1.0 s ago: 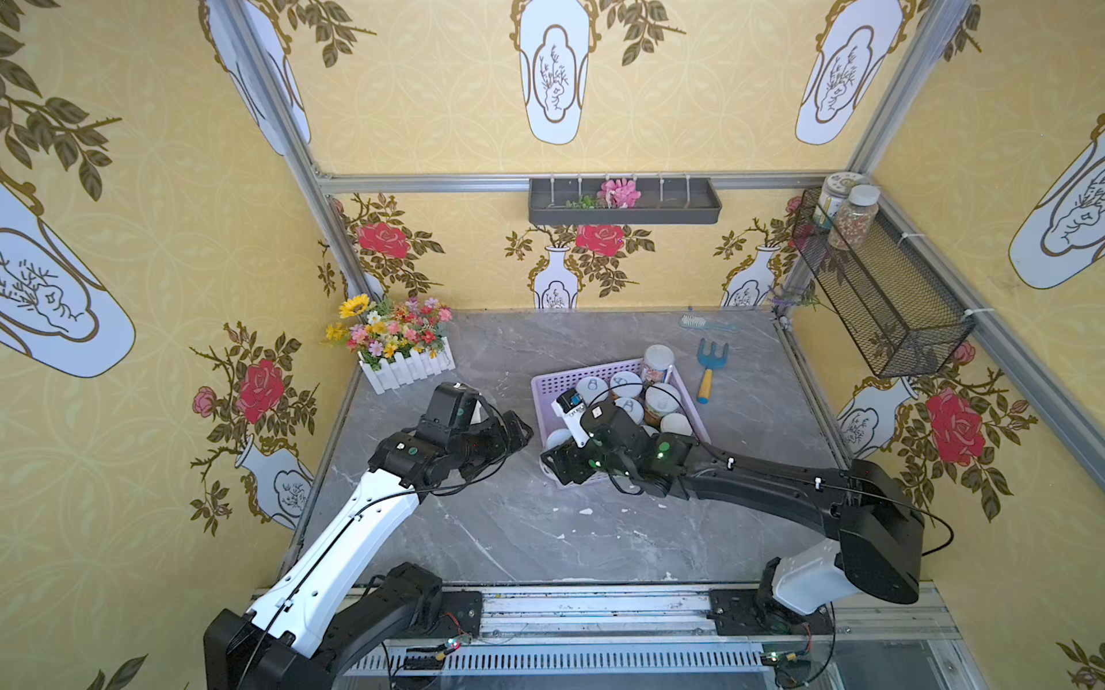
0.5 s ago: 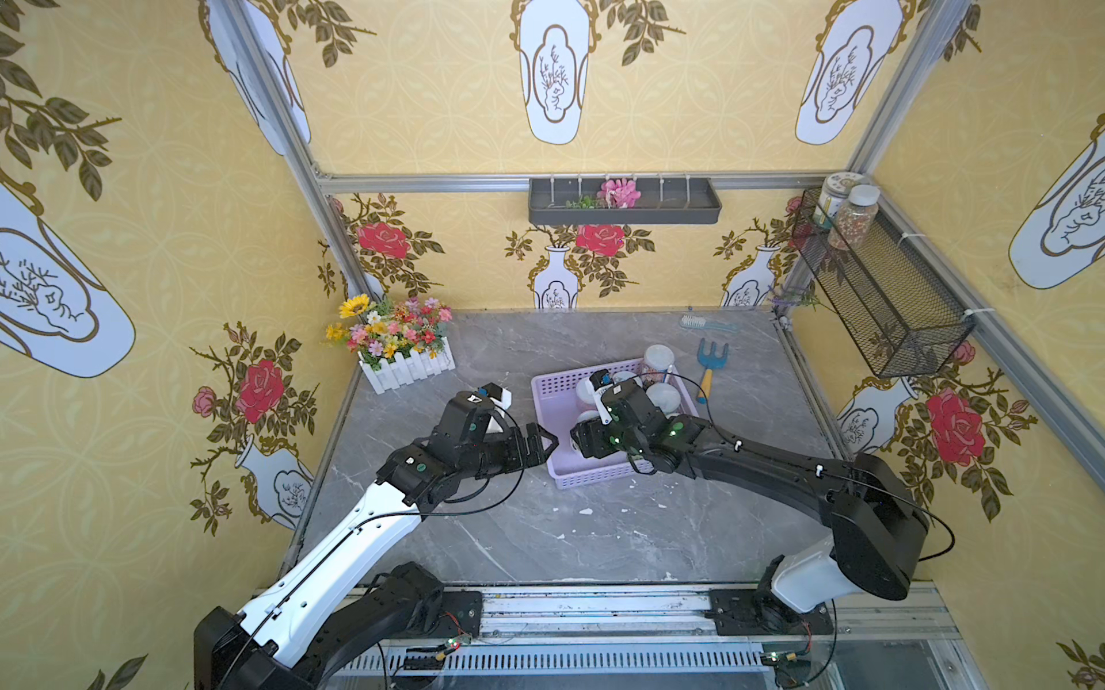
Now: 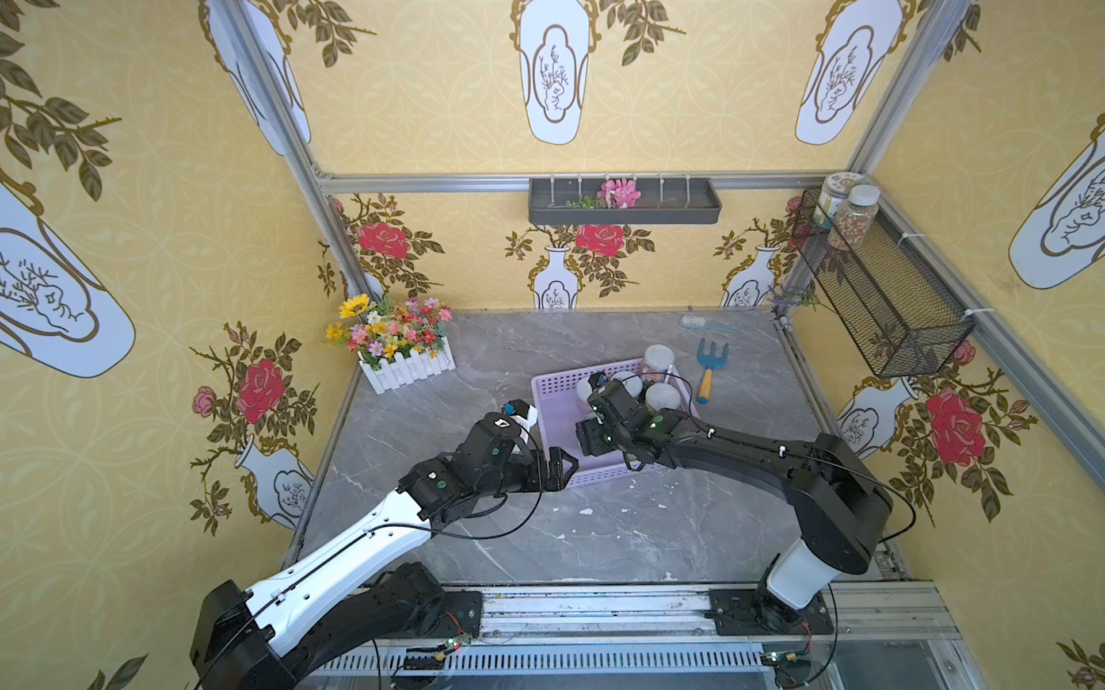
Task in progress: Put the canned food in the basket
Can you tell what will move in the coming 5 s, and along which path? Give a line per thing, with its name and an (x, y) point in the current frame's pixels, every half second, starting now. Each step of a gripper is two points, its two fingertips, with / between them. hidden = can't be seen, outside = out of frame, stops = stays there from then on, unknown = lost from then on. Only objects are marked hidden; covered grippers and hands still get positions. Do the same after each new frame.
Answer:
robot's left gripper: (538, 467)/(577, 464) (538, 469)/(577, 467) (539, 465)/(579, 463) (540, 460)/(580, 459) (540, 460)/(581, 458) (575, 442)/(614, 437) (582, 445)/(623, 438) (590, 452)/(630, 446) (598, 453)/(637, 447) (579, 432)/(621, 428) (536, 424)/(579, 416)
robot's right gripper: (579, 433)/(610, 423) (584, 440)/(615, 430) (588, 442)/(619, 432) (588, 442)/(619, 433) (588, 435)/(626, 425) (670, 409)/(712, 418) (694, 409)/(731, 426) (683, 415)/(717, 430) (679, 418)/(713, 432) (669, 422)/(701, 434) (653, 443)/(688, 449)

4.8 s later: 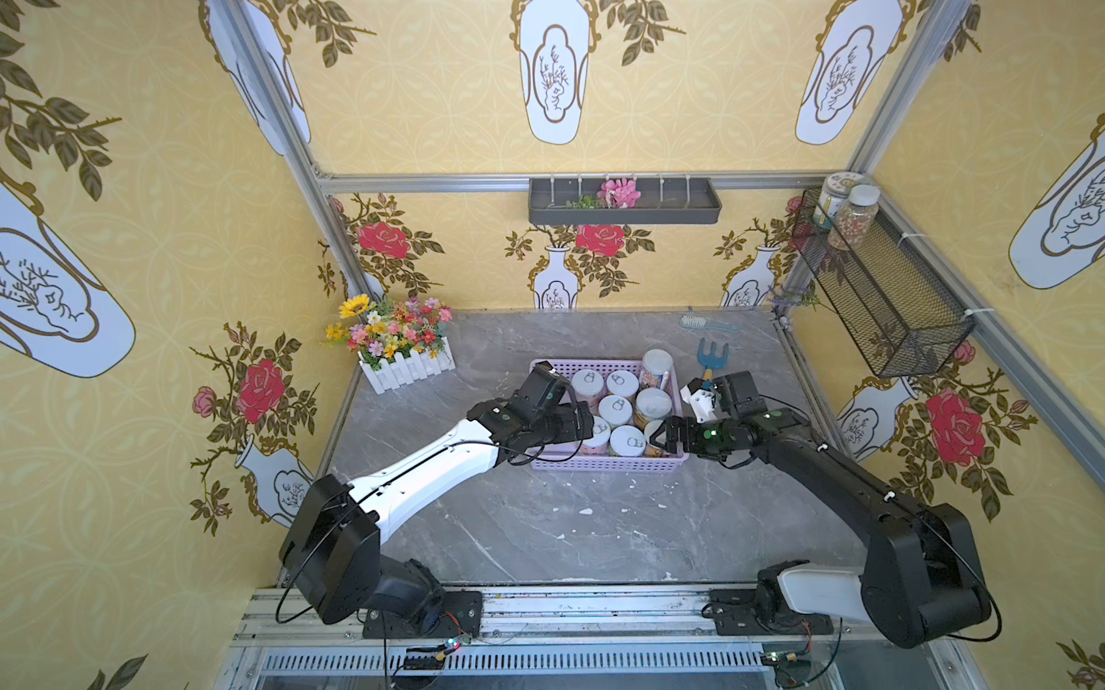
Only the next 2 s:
robot's left gripper: (550, 428)/(593, 421) (516, 419)/(558, 410) (466, 400)/(509, 392) (427, 431)/(470, 421) (413, 432)/(457, 423)
robot's right gripper: (650, 440)/(684, 447) (672, 424)/(712, 429) (724, 415)/(769, 425) (722, 422)/(764, 431) (711, 417)/(751, 422)

